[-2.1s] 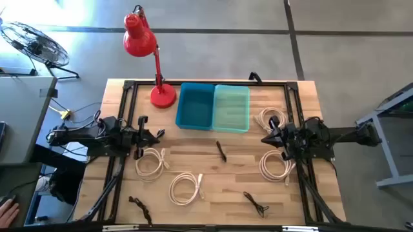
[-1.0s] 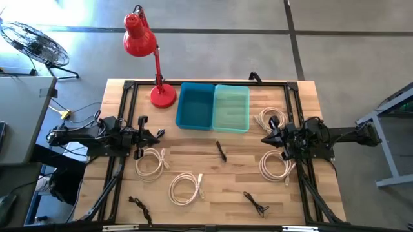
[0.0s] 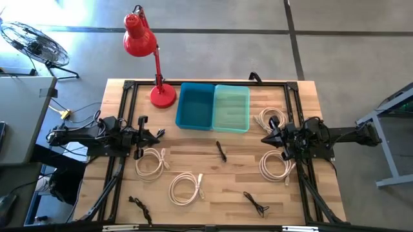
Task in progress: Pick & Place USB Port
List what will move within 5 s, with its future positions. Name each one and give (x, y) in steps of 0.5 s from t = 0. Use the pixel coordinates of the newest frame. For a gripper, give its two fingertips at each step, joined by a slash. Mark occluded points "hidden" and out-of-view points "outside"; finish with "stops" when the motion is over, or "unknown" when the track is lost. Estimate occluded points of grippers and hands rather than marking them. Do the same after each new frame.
robot's left gripper: (160, 144)/(160, 144) (161, 141)/(161, 141) (161, 139)/(161, 139) (162, 134)/(162, 134) (163, 136)/(163, 136) (164, 134)/(164, 134) (163, 128)/(163, 128) stops
robot's right gripper: (261, 141)/(261, 141) (261, 140)/(261, 140) (262, 139)/(262, 139) (268, 123)/(268, 123) (271, 99)/(273, 95) (271, 84)/(279, 76) (266, 84)/(273, 75) (264, 89)/(270, 80) (277, 109)/(284, 102) (269, 120)/(273, 113) (265, 127)/(269, 121)

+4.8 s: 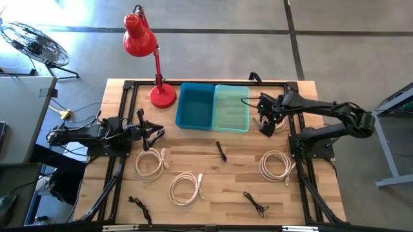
coiled white cable: (271, 121) (271, 121) (272, 121) (274, 118) (272, 106) (252, 82) (218, 93) (210, 110) (208, 125) (209, 137) (212, 141)
robot's left gripper: (163, 128)/(163, 128) (163, 128)/(163, 128) (163, 128)/(163, 128) (164, 131)/(164, 132) (164, 134)/(164, 134) (164, 134)/(164, 134) (159, 126)/(159, 126) (156, 123)/(156, 124) (162, 123)/(162, 134) (185, 122)/(184, 134) (204, 126)/(201, 137)
robot's right gripper: (266, 127)/(270, 120) (262, 126)/(267, 120) (263, 127)/(268, 122) (264, 126)/(265, 124) (269, 117)/(270, 116) (247, 96)/(248, 95) (218, 107)/(218, 106) (214, 128)/(214, 126) (216, 139)/(215, 138) (221, 154)/(220, 153) (223, 158)/(222, 157)

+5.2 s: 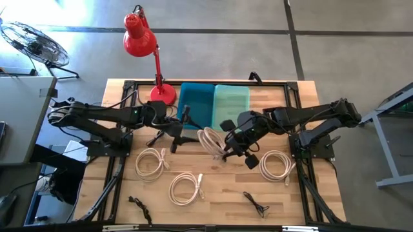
coiled white cable: (212, 142) (212, 142) (212, 140) (212, 138) (205, 125) (197, 106) (196, 95) (198, 93) (198, 93) (197, 95) (196, 98)
robot's left gripper: (204, 130)/(200, 141) (205, 129)/(201, 140) (210, 128)/(207, 140) (210, 129)/(209, 131) (203, 119)/(203, 120) (189, 97)/(189, 98) (186, 86)/(186, 87) (192, 89)/(192, 90) (191, 86)/(191, 87) (193, 88)/(194, 95) (194, 94)/(194, 103)
robot's right gripper: (223, 157)/(222, 156) (223, 157)/(222, 155) (222, 157)/(221, 155) (221, 155)/(219, 151) (221, 132)/(221, 123) (234, 112)/(238, 103) (234, 112)/(238, 103) stops

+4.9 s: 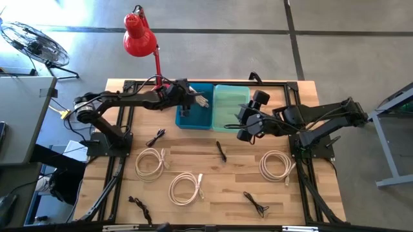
coiled white cable: (151, 164) (151, 164) (151, 164) (151, 164) (151, 164) (151, 165) (151, 168) (155, 164) (160, 154) (169, 135) (182, 104)
robot's left gripper: (194, 92)/(194, 101) (192, 106)/(191, 115) (162, 134)/(159, 143) (155, 158)/(153, 167) (150, 164)/(152, 172) (155, 174)/(156, 182) (154, 179)/(154, 187) (158, 173)/(159, 181) (158, 170)/(158, 171) (169, 142)/(169, 142) (180, 111)/(180, 111)
robot's right gripper: (236, 114)/(239, 106) (237, 115)/(241, 106) (238, 115)/(242, 106) (236, 117)/(239, 109) (231, 122)/(233, 112) (230, 127)/(231, 117) (230, 130)/(231, 120) (230, 130)/(231, 120) (231, 131)/(232, 121) (232, 130)/(232, 121) (232, 128)/(234, 119)

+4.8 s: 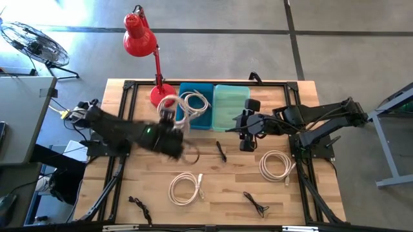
coiled white cable: (175, 112) (192, 91) (197, 99) (194, 104) stops
robot's left gripper: (173, 119)/(173, 119) (187, 100)/(187, 100) (193, 106)/(193, 106) (190, 112)/(190, 113) (189, 104)/(188, 109) (179, 122)/(176, 128) (165, 131)/(163, 137) (154, 131)/(156, 137) (157, 132)/(158, 138) (160, 125)/(162, 131) (160, 130)/(161, 136)
robot's right gripper: (232, 129)/(233, 120) (235, 125)/(237, 116) (236, 124)/(238, 115) (237, 123)/(239, 115) (238, 124)/(240, 115) (240, 124)/(243, 115) (242, 124)/(244, 115) (237, 129)/(239, 121) (234, 131)/(236, 122) stops

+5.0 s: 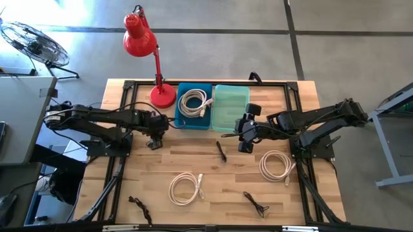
bundled black cable: (156, 138) (156, 138) (155, 138) (155, 137) (155, 136) (156, 135) hidden (185, 128) (196, 136) (204, 144) (206, 148)
robot's left gripper: (160, 130)/(161, 136) (158, 131)/(159, 137) (156, 131)/(158, 136) (158, 135)/(160, 140) (158, 132)/(160, 137) (158, 136)/(158, 137) (165, 132)/(165, 133) (187, 126)/(187, 127) (200, 131)/(200, 132) (208, 143)/(208, 143) (211, 144)/(211, 145)
robot's right gripper: (234, 131)/(236, 122) (234, 131)/(236, 123) (234, 132)/(236, 123) (234, 133)/(236, 124) (234, 133)/(236, 124) (234, 135)/(236, 126) (234, 135)/(235, 126) (230, 135)/(232, 126) (218, 144)/(218, 134) (215, 152)/(214, 142) (213, 158)/(211, 148)

